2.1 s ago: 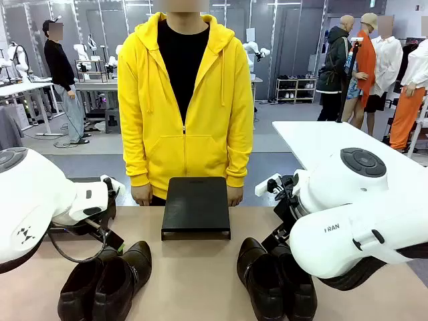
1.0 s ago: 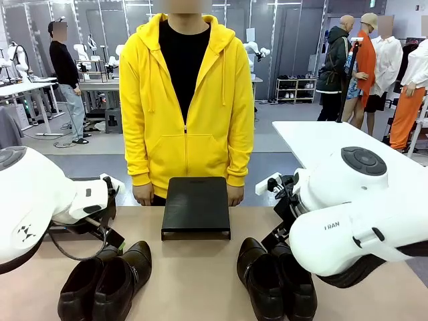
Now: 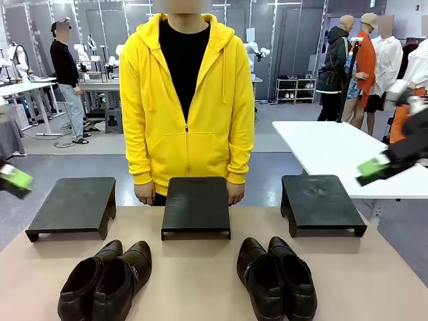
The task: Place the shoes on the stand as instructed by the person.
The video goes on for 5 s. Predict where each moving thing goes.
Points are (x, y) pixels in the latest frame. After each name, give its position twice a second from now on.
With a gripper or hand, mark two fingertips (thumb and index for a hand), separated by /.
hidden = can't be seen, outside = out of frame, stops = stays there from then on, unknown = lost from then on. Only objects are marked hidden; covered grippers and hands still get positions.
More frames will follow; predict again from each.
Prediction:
hand on the left: (153, 201)/(150, 205) (156, 201)/(153, 206) (159, 201)/(156, 207) (151, 195)/(147, 202) (126, 180)/(120, 191) (102, 165)/(94, 180) (91, 160)/(83, 176) (90, 160)/(83, 177) (90, 161)/(82, 177) (98, 155)/(88, 169) (102, 153)/(92, 166)
robot's left gripper: (23, 185)/(24, 195) outside outside outside outside outside outside outside outside outside (49, 188)/(16, 200)
robot's right gripper: (363, 185)/(365, 172) outside outside stops

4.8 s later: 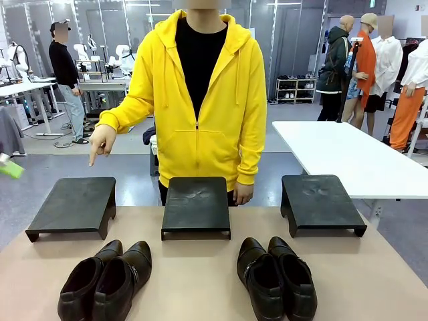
pair of black dress shoes: (105, 284) (105, 284) (105, 284) (105, 284) (105, 284) (105, 284) (103, 281) (99, 276) (94, 271) (66, 241) (43, 220)
robot's left gripper: (19, 177)/outside (79, 217)/(40, 223) (101, 243)/(63, 243) (110, 258)/(73, 257) (115, 268)/(79, 268) (119, 283)/(86, 284) (111, 297)/(89, 296) (104, 295)/(99, 295) (99, 289)/(96, 289) (66, 251)/(63, 251) (39, 229)/(35, 229)

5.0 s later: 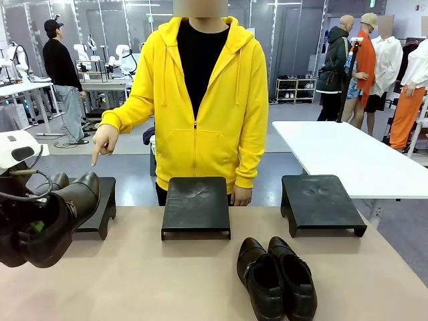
pair of black dress shoes: (43, 220) (44, 225) (43, 217) (46, 188) (59, 183) (64, 186) (70, 189) (73, 192) (73, 194) stops
hand on the left: (103, 152)/(93, 166) (103, 151)/(93, 165) (104, 148)/(93, 162) (104, 144)/(93, 157) (103, 140)/(93, 152) (101, 140)/(91, 152) (99, 140)/(88, 152) (105, 142)/(95, 154) (122, 148)/(115, 158) (138, 153)/(136, 161) (166, 190)/(163, 195)
robot's left gripper: (39, 229)/(35, 229) (39, 234)/(35, 234) (38, 229)/(34, 229) (40, 195)/(37, 195) (57, 192)/(54, 191) (66, 195)/(64, 194) (70, 199)/(68, 199) (76, 198)/(62, 197) (80, 193)/(54, 193) (79, 191)/(51, 190) (79, 192)/(51, 191)

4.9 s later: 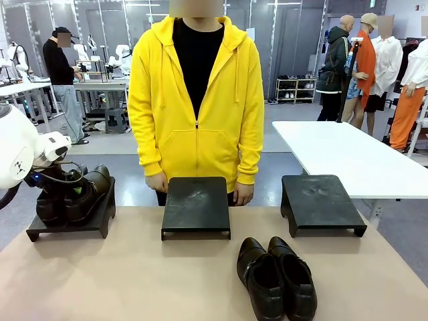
hand on the left: (166, 189)/(164, 194) (165, 195)/(162, 200) (164, 200)/(160, 205) (165, 199)/(161, 205) (165, 199)/(162, 204) (164, 199)/(160, 203) (154, 199)/(150, 203) (122, 142)/(118, 150) (145, 157)/(149, 168) (164, 168)/(176, 181) (168, 163)/(178, 178)
hand on the right: (235, 201)/(238, 206) (235, 201)/(239, 206) (236, 201)/(240, 206) (237, 201)/(241, 206) (237, 201)/(241, 206) (235, 200)/(238, 205) (228, 198)/(231, 203) (226, 194)/(227, 199) (228, 197)/(230, 202) (229, 199)/(232, 204) (236, 201)/(239, 206)
robot's left gripper: (79, 192)/(51, 191) (79, 192)/(51, 191) (81, 180)/(53, 181) (43, 160)/(15, 171) outside outside outside stops

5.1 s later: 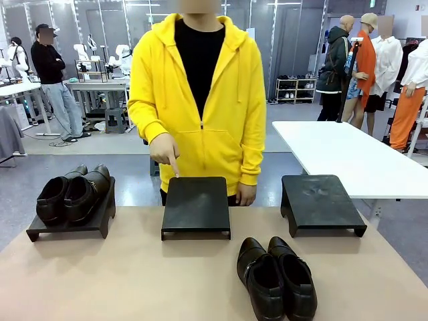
hand on the right: (237, 201)/(241, 207) (255, 203)/(259, 208) (249, 202)/(253, 207) (243, 200)/(247, 206) (237, 199)/(241, 205) stops
robot's right gripper: outside outside outside (391, 196)/(374, 206) (340, 215)/(312, 229) (308, 236)/(275, 244) (298, 248)/(264, 255) (293, 252)/(259, 257) (292, 258)/(259, 264) (289, 272)/(260, 277) (286, 279)/(266, 283)

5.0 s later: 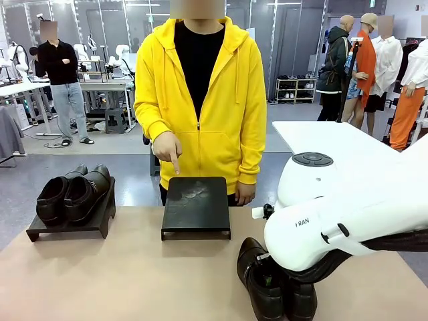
pair of black dress shoes: (277, 280) (278, 281) (279, 281) (279, 281) (275, 248) (248, 210) (212, 187) (196, 185) (196, 190) (197, 193) (198, 195)
hand on the left: (170, 160)/(178, 174) (170, 160)/(179, 174) (171, 160)/(179, 174) (170, 160)/(178, 174) (169, 160)/(177, 174) (169, 159)/(177, 174) (168, 158)/(174, 173) (163, 155)/(168, 169) (163, 152)/(170, 164) stops
robot's right gripper: (286, 279)/(266, 283) (280, 281)/(275, 282) (280, 281)/(277, 282) (280, 281)/(277, 282) (281, 257)/(278, 257) (250, 200)/(247, 200) (210, 182)/(207, 181) (195, 183)/(192, 182) (197, 189)/(195, 189) (197, 193)/(195, 192) (208, 187)/(186, 185)

